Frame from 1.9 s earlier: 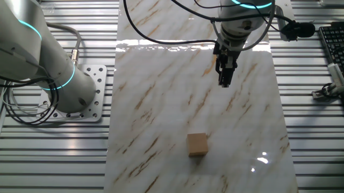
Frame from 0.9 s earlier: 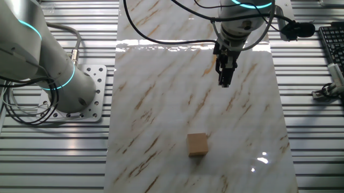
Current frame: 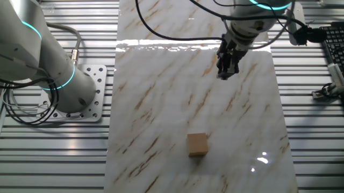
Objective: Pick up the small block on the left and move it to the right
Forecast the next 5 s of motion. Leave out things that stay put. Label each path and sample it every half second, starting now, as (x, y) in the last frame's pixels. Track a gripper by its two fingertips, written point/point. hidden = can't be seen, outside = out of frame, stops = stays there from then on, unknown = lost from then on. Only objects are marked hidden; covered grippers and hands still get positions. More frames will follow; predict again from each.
gripper: (220, 64)/(220, 78) (220, 71)/(220, 72) (219, 72)/(219, 72) (217, 75)/(217, 75) (214, 81)/(214, 81) (210, 88)/(210, 88) (207, 92)/(207, 92) (204, 96)/(204, 96) (204, 96)/(204, 96) stops

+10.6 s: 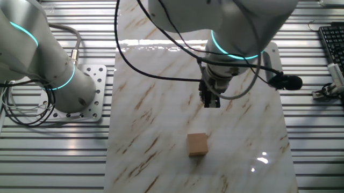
gripper: (204, 99)/(204, 99) (204, 99)/(204, 99) (206, 104)/(206, 104) (211, 114)/(211, 114) (213, 120)/(213, 120) (216, 125)/(216, 125) (218, 127)/(218, 127) (218, 128)/(218, 128) (219, 130)/(219, 130) (216, 130)/(216, 130) (213, 129)/(213, 129)

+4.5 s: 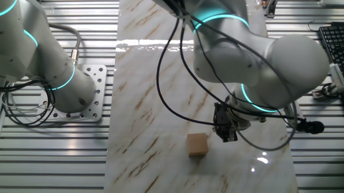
gripper: (216, 130)/(216, 130) (213, 129)/(213, 129) (209, 128)/(209, 128) stops

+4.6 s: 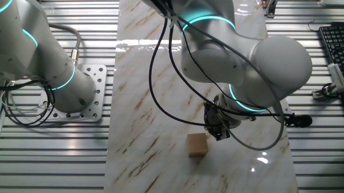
gripper: (207, 128)/(207, 128) (208, 128)/(208, 128) (207, 128)/(207, 128) (208, 128)/(208, 128) (207, 128)/(207, 128) (207, 128)/(207, 128) (207, 131)/(207, 131) (207, 135)/(207, 135) (205, 135)/(205, 135) (203, 135)/(205, 140) (199, 133)/(206, 146)

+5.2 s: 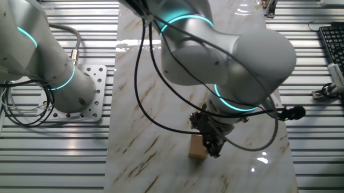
gripper: (196, 132)/(206, 149) (191, 128)/(207, 155) (192, 129)/(208, 155) (191, 129)/(206, 156) (191, 132)/(205, 154) (186, 133)/(209, 153) (183, 136)/(211, 151) (184, 137)/(210, 149) (184, 139)/(207, 148) (182, 138)/(211, 150) (185, 140)/(207, 149)

